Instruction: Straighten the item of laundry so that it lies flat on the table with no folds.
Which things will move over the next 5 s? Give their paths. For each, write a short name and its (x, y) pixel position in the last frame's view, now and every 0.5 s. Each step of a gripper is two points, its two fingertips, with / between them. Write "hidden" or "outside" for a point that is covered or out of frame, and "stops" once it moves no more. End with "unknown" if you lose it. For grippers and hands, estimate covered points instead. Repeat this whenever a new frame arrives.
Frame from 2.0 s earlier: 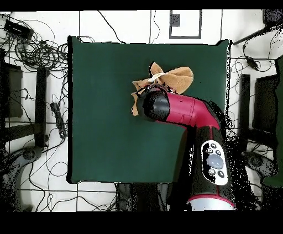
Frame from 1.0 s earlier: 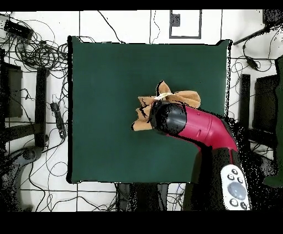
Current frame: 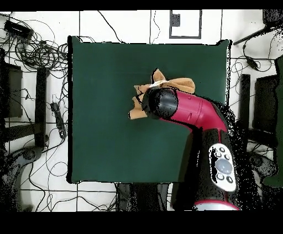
tan towel with white tag: (161, 96) (158, 92) (159, 90) (159, 90) (163, 97) (168, 102) stops
gripper: (162, 94)/(162, 94) (163, 86)/(163, 86) (166, 85)/(166, 85) (167, 85)/(167, 85) (173, 95)/(173, 95) (176, 104)/(176, 104) (175, 104)/(175, 104) (175, 104)/(175, 104) (175, 104)/(175, 104) (173, 104)/(176, 104) (169, 106)/(178, 108)

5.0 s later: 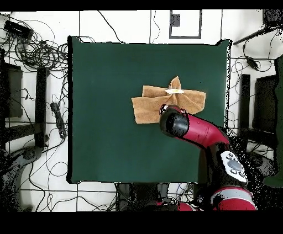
gripper: (169, 107)/(177, 109) (169, 106)/(177, 108) (173, 97)/(181, 99) (175, 91)/(183, 94) (175, 89)/(183, 91) (173, 89)/(181, 92) (173, 91)/(181, 93) (174, 90)/(183, 92) (174, 91)/(182, 93) (172, 94)/(180, 96) (170, 95)/(179, 98)

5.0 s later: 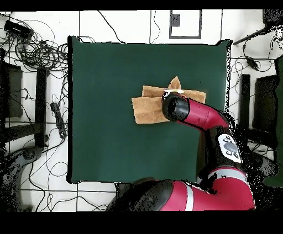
tan towel with white tag: (167, 103) (167, 103) (167, 103) (167, 103) (168, 102) (168, 102) (168, 102) (168, 102) (168, 101) (169, 99) (174, 89)
gripper: (171, 95)/(179, 98) (170, 95)/(178, 98) (170, 95)/(178, 97) (170, 94)/(178, 96) (171, 93)/(179, 95) (171, 93)/(179, 95) (171, 93)/(179, 94) (171, 92)/(179, 94) (171, 92)/(179, 93) (172, 89)/(181, 90) (177, 78)/(185, 79)

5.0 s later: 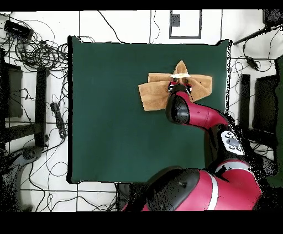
tan towel with white tag: (174, 89) (174, 86) (174, 86) (175, 86) (175, 86) (174, 88) (170, 93) (168, 97) (166, 99) stops
gripper: (177, 78)/(185, 80) (177, 74)/(185, 76) (177, 74)/(185, 76) (180, 74)/(180, 74) (180, 74)/(180, 74) (180, 76)/(180, 76) (175, 83)/(175, 83) (172, 88)/(172, 88) (171, 90)/(171, 90) stops

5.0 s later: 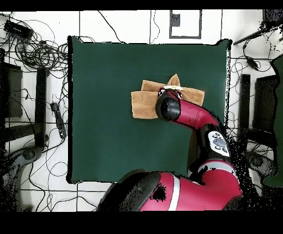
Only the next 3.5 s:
tan towel with white tag: (166, 100) (166, 100) (166, 100) (166, 100) (166, 102) (162, 106) (149, 117) (131, 141)
gripper: (171, 90)/(171, 90) (171, 91)/(171, 91) (171, 91)/(171, 91) (171, 91)/(171, 91) (171, 93)/(171, 93) (168, 99)/(168, 99) (155, 112)/(155, 112) (136, 138)/(136, 138)

